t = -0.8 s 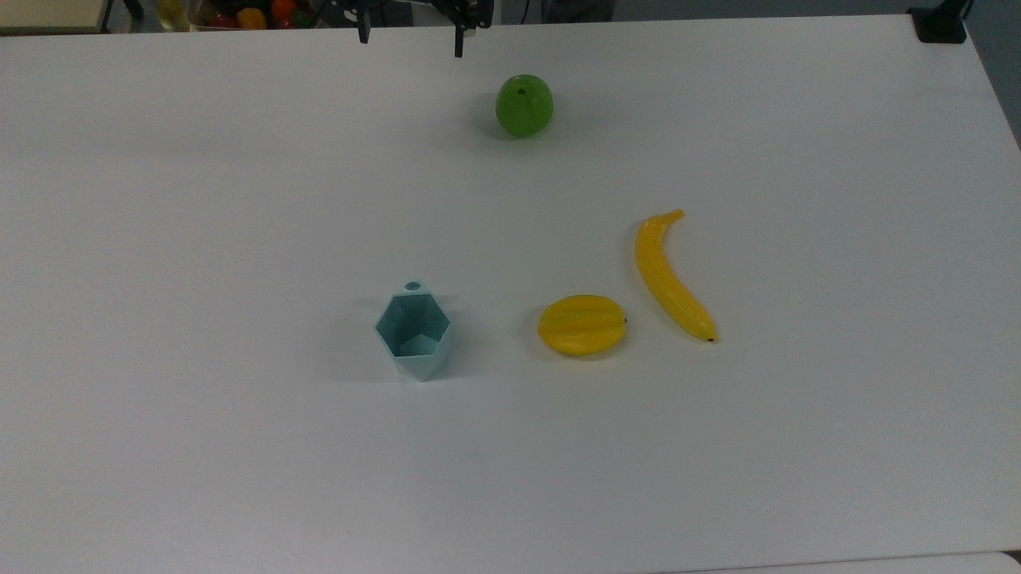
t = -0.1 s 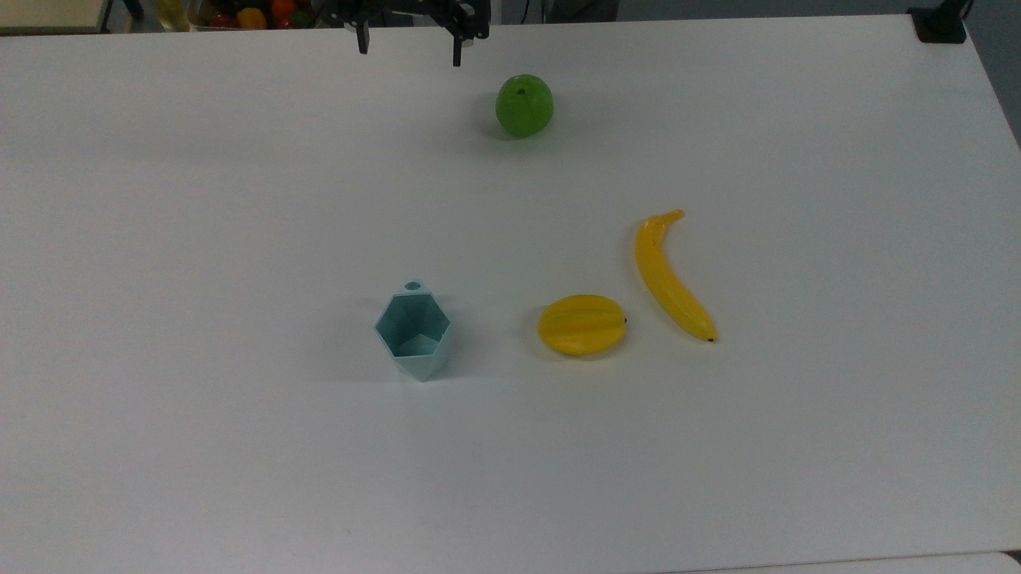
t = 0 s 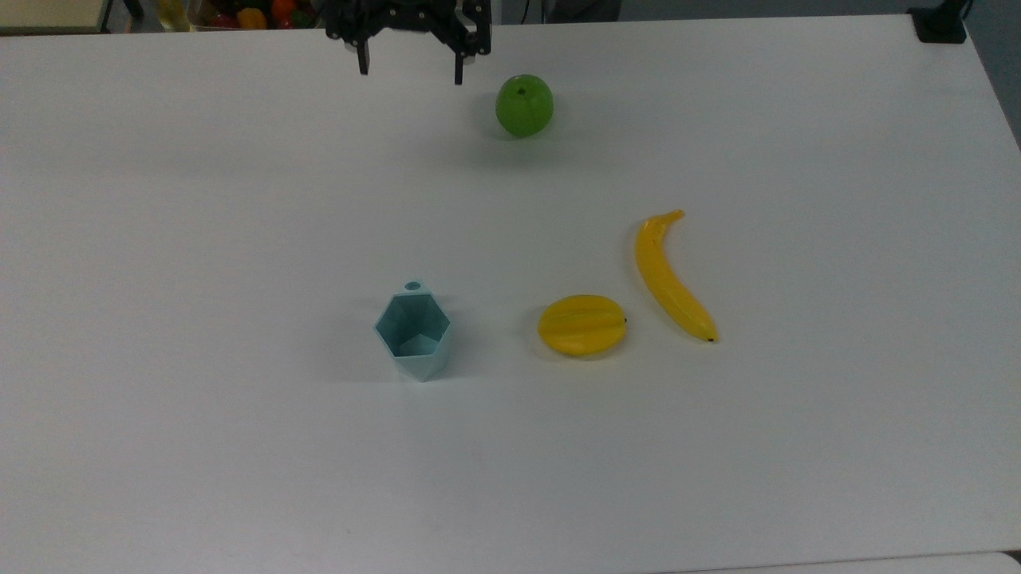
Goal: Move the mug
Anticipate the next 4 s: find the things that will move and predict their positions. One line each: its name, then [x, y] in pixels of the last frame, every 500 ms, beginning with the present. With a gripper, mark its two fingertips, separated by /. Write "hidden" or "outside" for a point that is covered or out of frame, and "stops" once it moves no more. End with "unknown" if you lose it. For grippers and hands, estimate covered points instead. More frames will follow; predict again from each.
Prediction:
teal hexagonal mug: [415, 333] [415, 333] [415, 333] [420, 344] [418, 347] [402, 254] [409, 211] [413, 201] [413, 201]
black two-finger gripper: [364, 73]/[458, 83] [374, 188]/[461, 194] [384, 284]/[463, 286] [406, 301]/[439, 302] [406, 299]/[433, 300] [391, 204]/[422, 207] [396, 166]/[425, 168] [391, 161]/[439, 164] [360, 98]/[439, 106]

